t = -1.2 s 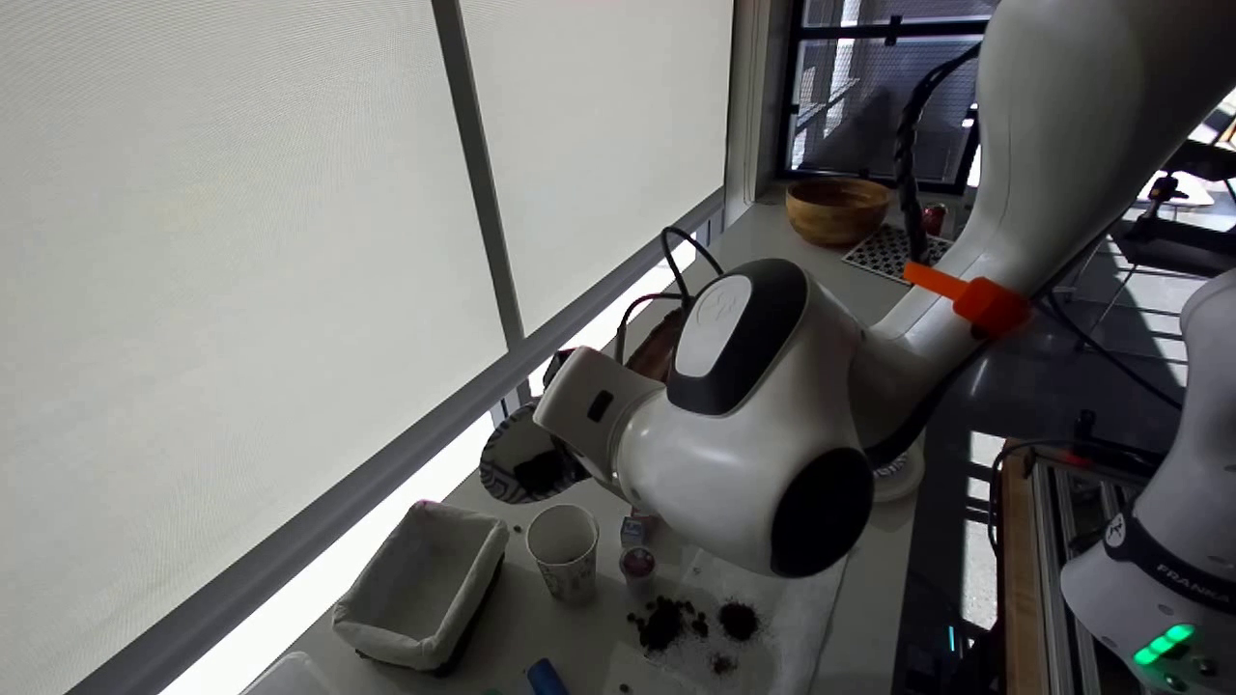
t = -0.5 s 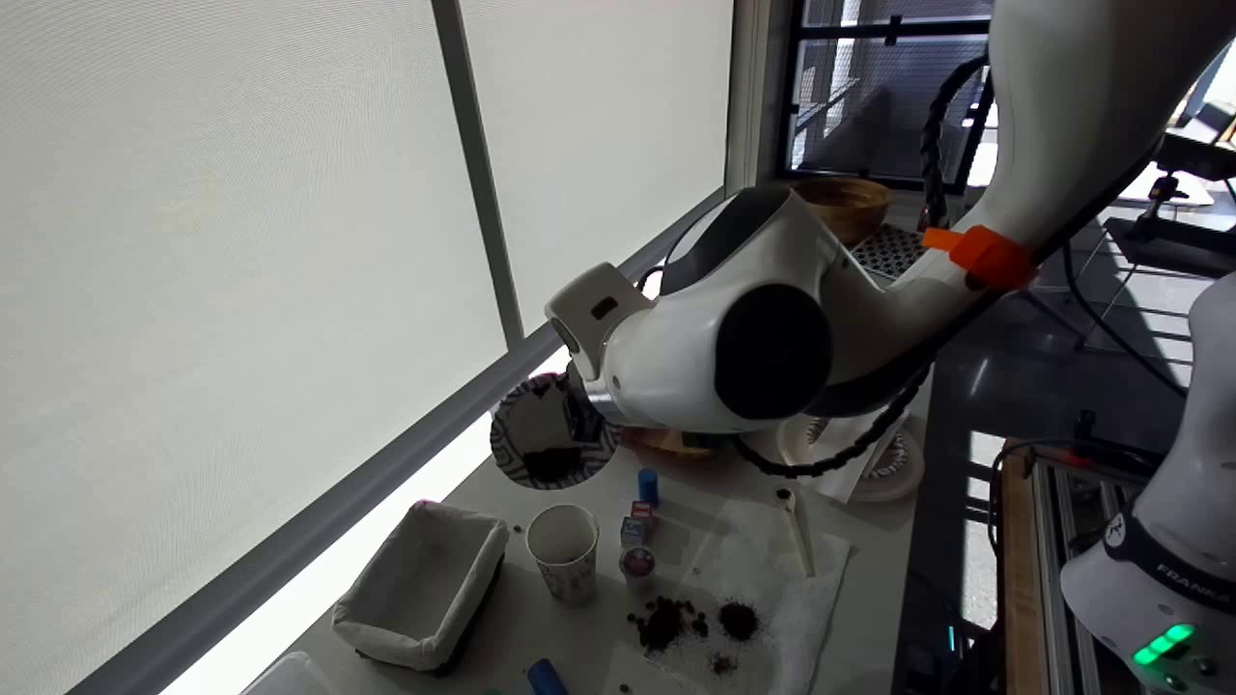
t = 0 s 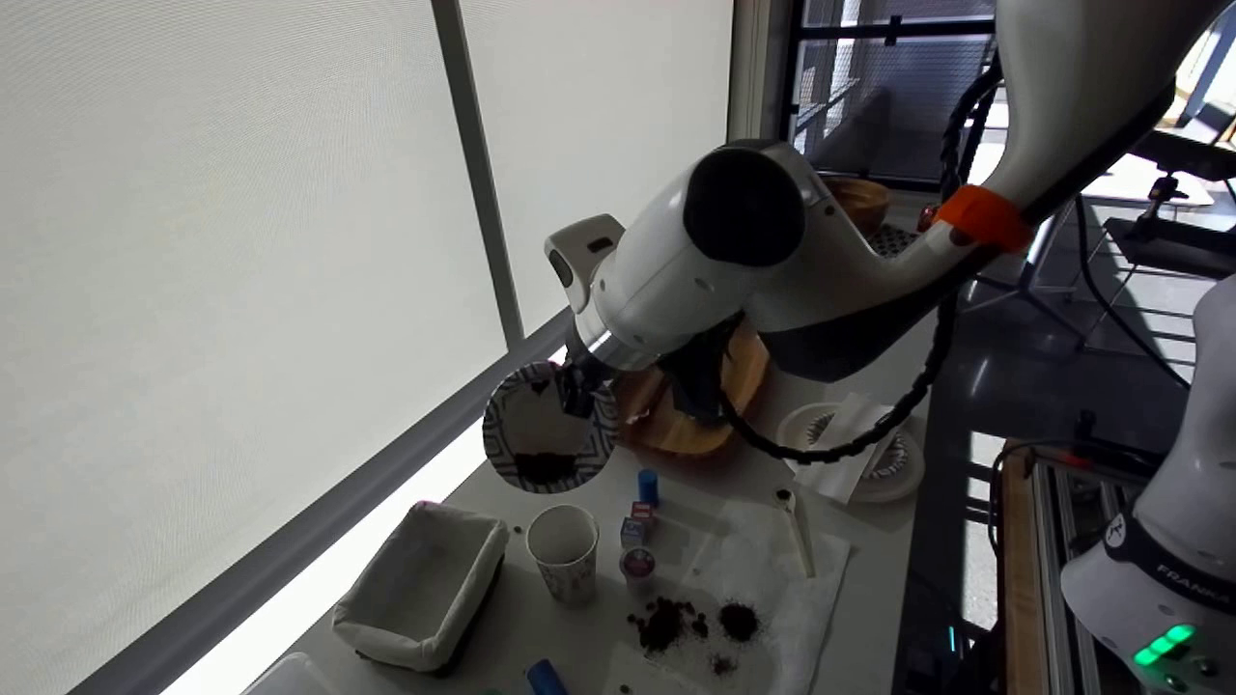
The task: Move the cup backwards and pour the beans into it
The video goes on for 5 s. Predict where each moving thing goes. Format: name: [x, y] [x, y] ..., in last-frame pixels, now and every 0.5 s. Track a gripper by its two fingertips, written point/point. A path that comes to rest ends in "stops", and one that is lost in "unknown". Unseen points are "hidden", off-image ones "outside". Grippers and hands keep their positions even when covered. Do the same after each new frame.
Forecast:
patterned paper bowl with beans: [550, 427] [546, 430] [560, 444] [562, 434] [556, 427] [561, 443] [559, 455] [556, 465] [553, 469] [552, 476] [559, 485]
gripper: [562, 375]/[562, 377] [559, 377]/[559, 379] [579, 395]/[578, 397] [593, 395]/[592, 396] [591, 397]/[590, 398] [596, 420]/[594, 420] [597, 437]/[596, 437] [597, 454]/[596, 454] [594, 458]/[592, 458] [594, 465]/[592, 465] [598, 473]/[596, 473]

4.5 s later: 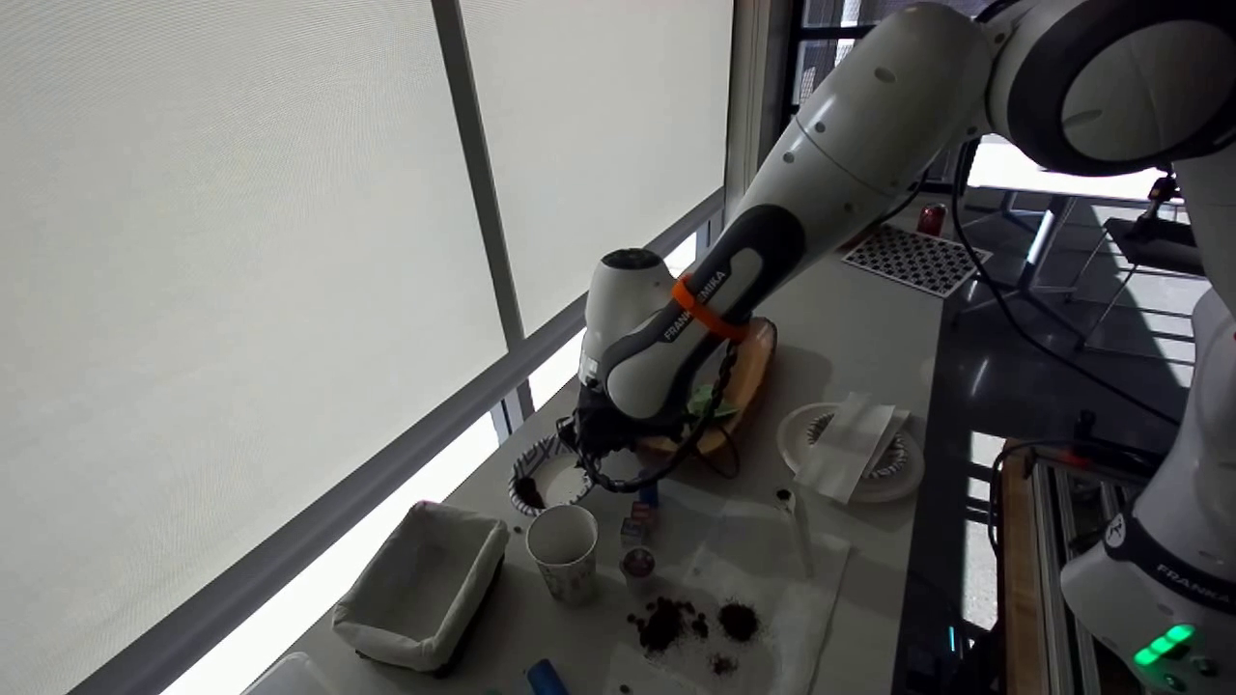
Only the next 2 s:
gripper: [594, 466]/[592, 466] [599, 473]/[596, 474] [614, 454]/[580, 459] [617, 429]/[563, 448] [621, 412]/[568, 439]

